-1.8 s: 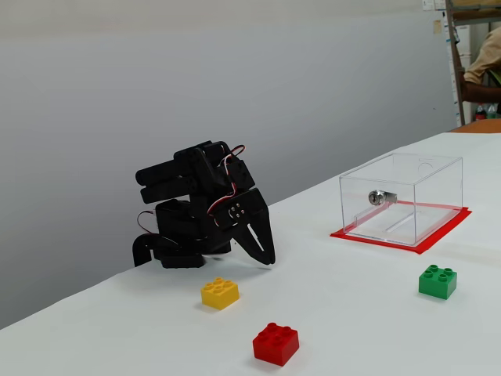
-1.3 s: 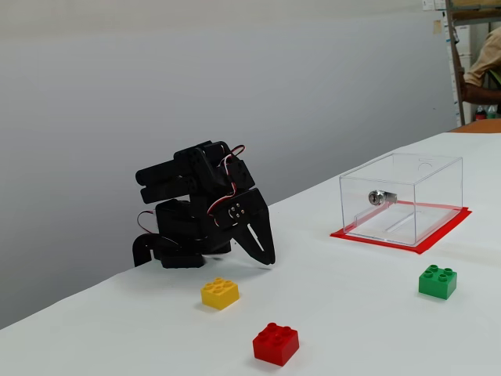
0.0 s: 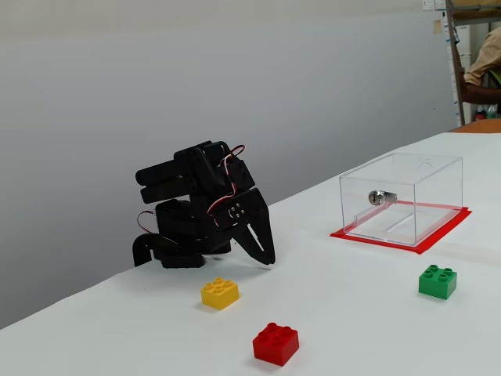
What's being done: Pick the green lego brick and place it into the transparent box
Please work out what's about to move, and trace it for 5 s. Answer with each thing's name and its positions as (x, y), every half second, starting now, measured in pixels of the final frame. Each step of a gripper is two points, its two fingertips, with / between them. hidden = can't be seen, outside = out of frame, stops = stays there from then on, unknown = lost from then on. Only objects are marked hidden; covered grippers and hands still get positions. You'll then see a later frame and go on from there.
gripper: (272, 261)/(272, 261) (272, 261)/(272, 261) (277, 245)/(277, 245) (292, 194)/(292, 194) (320, 156)/(320, 156) (354, 177)/(354, 177) (375, 201)/(375, 201) (402, 208)/(390, 229) (424, 230)/(413, 254) (437, 252)/(427, 278) (437, 270)/(427, 296)

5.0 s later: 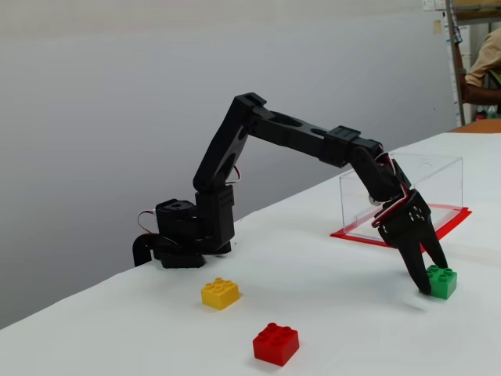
green lego brick: (438, 282) (438, 282) (438, 283) (444, 277) (426, 240) (409, 203) (396, 170) (406, 150) (401, 144) (396, 142) (402, 148)
gripper: (437, 270)/(427, 296) (441, 274)/(430, 301) (441, 277)/(433, 299) (442, 278)/(438, 288) (435, 251)/(430, 261) (404, 214)/(396, 223) (407, 177)/(401, 185) (409, 155)/(410, 161) (394, 141)/(400, 146) (384, 143)/(392, 147) (389, 148)/(397, 152)

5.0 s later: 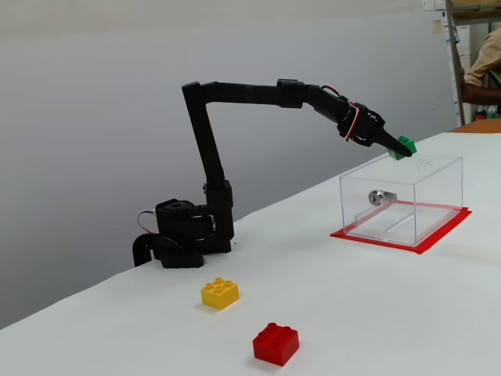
green lego brick: (402, 148) (407, 197) (415, 202) (422, 207) (427, 211) stops
gripper: (389, 148)/(397, 152) (387, 148)/(400, 154) (387, 148)/(400, 154) (388, 135)/(388, 135) (367, 149)/(367, 149) (335, 165)/(335, 165) (312, 164)/(312, 164) (312, 200)/(312, 200) (309, 239)/(309, 239) (287, 258)/(287, 258) (280, 260)/(280, 260)

